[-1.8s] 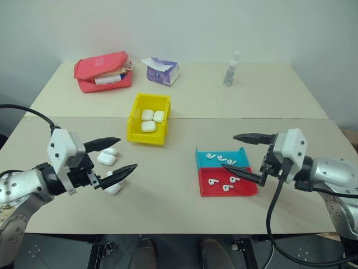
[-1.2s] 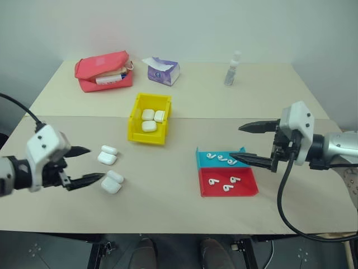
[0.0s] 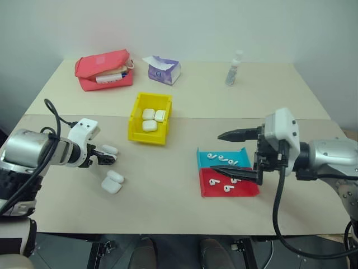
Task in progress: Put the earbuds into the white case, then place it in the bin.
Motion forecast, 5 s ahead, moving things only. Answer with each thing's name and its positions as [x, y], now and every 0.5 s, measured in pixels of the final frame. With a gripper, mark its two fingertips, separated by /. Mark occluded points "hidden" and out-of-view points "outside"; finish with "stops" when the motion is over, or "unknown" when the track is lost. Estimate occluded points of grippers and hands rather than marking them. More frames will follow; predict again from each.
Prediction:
white earbud charging case: [108, 155] [108, 154] [104, 137] [99, 101] [139, 106] [166, 110] [170, 112] [173, 115] [174, 118] [172, 120] [159, 123]
left gripper: [107, 153]/[116, 160] [107, 151]/[118, 159] [103, 136]/[116, 143] [100, 103]/[116, 108] [145, 100]/[153, 120] [177, 100]/[178, 131] [183, 101]/[183, 134] [184, 104]/[185, 137] [185, 107]/[187, 140] [182, 109]/[185, 142] [170, 113]/[172, 144]
right gripper: [218, 137]/[210, 167] [216, 141]/[208, 170] [217, 141]/[208, 169] [219, 136]/[209, 164] [219, 127]/[207, 154] [220, 131]/[211, 158] [222, 150]/[220, 178] [225, 165]/[226, 192] [228, 174]/[228, 197] [229, 178]/[228, 197] [229, 181]/[228, 195]

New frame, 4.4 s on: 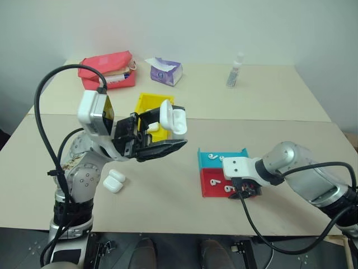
white earbud charging case: [175, 119] [162, 122] [149, 125] [157, 124] [175, 122] [209, 126] [211, 128] [208, 128] [205, 127] [204, 126] [202, 126]
white earbud: [228, 188] [228, 188] [228, 188] [228, 168] [227, 136] [229, 104] [219, 110] [212, 116] [211, 119] [209, 120] [206, 120]
left gripper: [185, 108]/[188, 141] [172, 112]/[174, 143] [160, 116]/[161, 145] [168, 115]/[168, 144] [186, 113]/[187, 143] [218, 116]/[218, 147] [218, 118]/[220, 148] [214, 118]/[217, 149] [212, 117]/[214, 148] [212, 116]/[214, 146] [210, 116]/[212, 146]
right gripper: [229, 178]/[228, 197] [229, 181]/[228, 195] [229, 184]/[228, 193] [228, 164]/[226, 171] [228, 132]/[224, 139] [229, 98]/[224, 106] [219, 103]/[214, 111] [212, 110]/[207, 118] [212, 111]/[208, 122] [216, 106]/[208, 128] [220, 119]/[213, 139]

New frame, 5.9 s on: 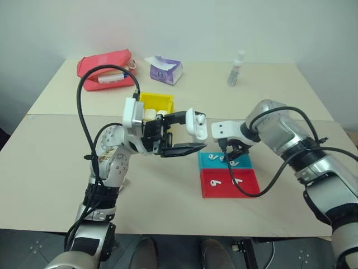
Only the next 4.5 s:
white earbud charging case: [197, 125] [197, 124] [198, 122] [201, 119] [202, 120] [201, 124] [198, 125] [198, 127] [211, 133] [195, 115]
white earbud: [201, 119] [201, 118] [201, 116] [204, 113] [206, 115] [205, 118] [202, 119] [202, 121] [211, 126] hidden
white earbud: [223, 159] [223, 159] [223, 156] [224, 141] [219, 125] [207, 127] [202, 129] [203, 131] [215, 137] hidden
left gripper: [205, 115]/[207, 145] [205, 113]/[207, 144] [205, 111]/[208, 142] [208, 108]/[212, 138] [210, 110]/[213, 140] [209, 114]/[211, 144] [206, 116]/[207, 144] [205, 118]/[207, 145] [215, 123]/[219, 147] [194, 105]/[206, 124]
right gripper: [227, 151]/[223, 161] [225, 154]/[222, 162] [223, 153]/[222, 159] [223, 138]/[221, 144] [221, 120]/[217, 127] [210, 119]/[206, 126] [202, 122]/[200, 135] [205, 117]/[203, 136] [201, 112]/[200, 114] [203, 125]/[203, 127]

